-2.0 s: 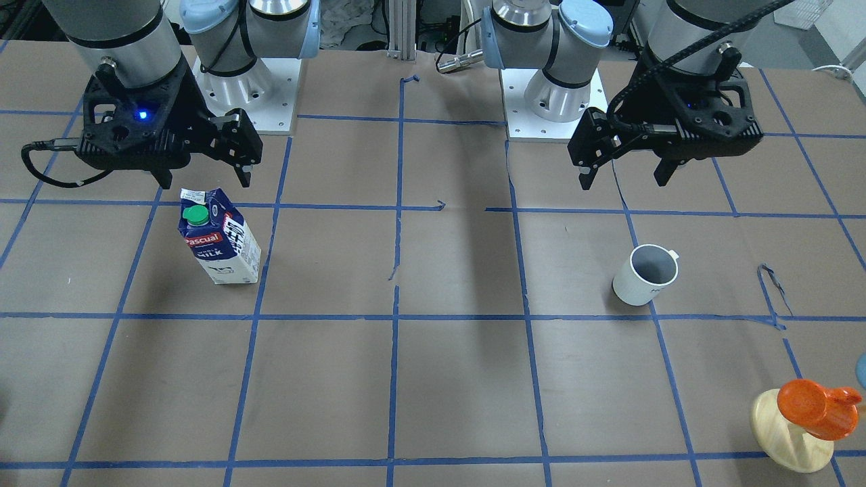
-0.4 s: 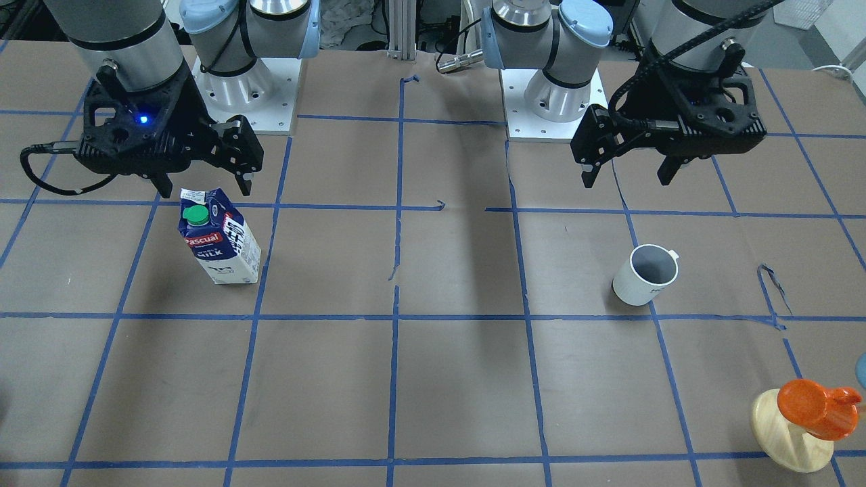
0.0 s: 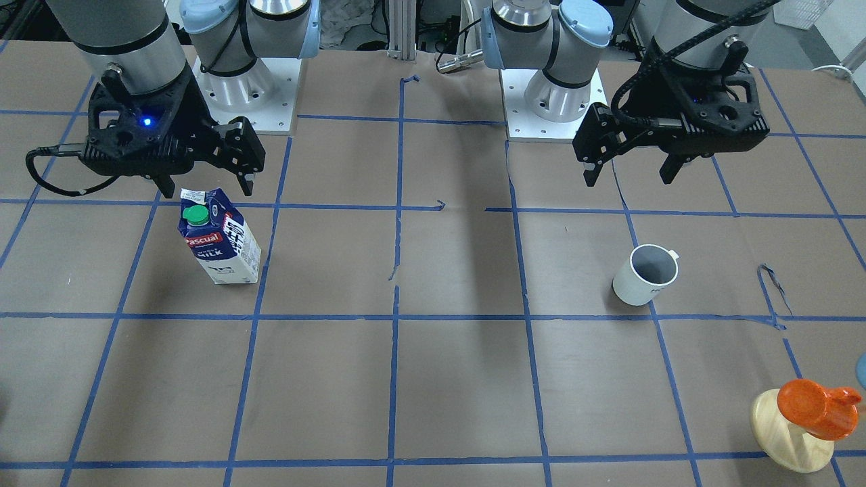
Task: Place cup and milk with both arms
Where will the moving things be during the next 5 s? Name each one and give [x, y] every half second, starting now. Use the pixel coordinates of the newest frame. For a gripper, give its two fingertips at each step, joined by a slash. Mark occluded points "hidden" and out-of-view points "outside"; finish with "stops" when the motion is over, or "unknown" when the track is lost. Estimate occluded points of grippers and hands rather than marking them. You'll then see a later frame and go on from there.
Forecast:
white mug: [645, 275] [645, 275] [645, 275] [645, 275] [644, 275] [640, 275] [635, 276] [592, 290] [540, 299] [478, 275] [416, 251]
robot's left gripper: [660, 179]/[591, 182] [665, 180]/[595, 182] [727, 200]/[661, 195] [747, 249]/[692, 245] [710, 269]/[661, 263] [693, 269]/[649, 263] [669, 271]/[656, 270] [638, 281]/[635, 281] [561, 292]/[559, 292] [459, 254]/[457, 254] [437, 238]/[435, 238]

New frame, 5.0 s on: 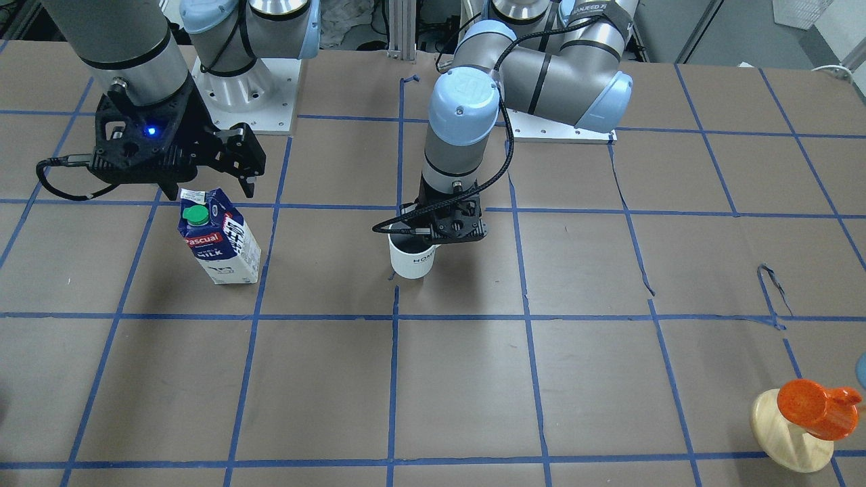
blue and white milk carton: [221, 238] [221, 238] [221, 238] [221, 238] [221, 238] [251, 237] [289, 235] [318, 235] [327, 237] [337, 239] [344, 241]
robot's left gripper: [436, 238]/[434, 238] [425, 239]/[423, 239] [430, 241]/[410, 242] [494, 230]/[435, 231] [626, 190]/[557, 186] [662, 181]/[590, 178] [662, 183]/[590, 180] [659, 184]/[587, 181] stops
robot's right gripper: [249, 194]/[179, 197] [239, 197]/[169, 202] [222, 212]/[161, 218] [238, 222]/[185, 228] [230, 223]/[197, 227] [222, 225]/[196, 227] [269, 221]/[245, 222] [334, 209]/[311, 210] [351, 214]/[328, 215] [359, 219]/[324, 219] [348, 207]/[288, 207]

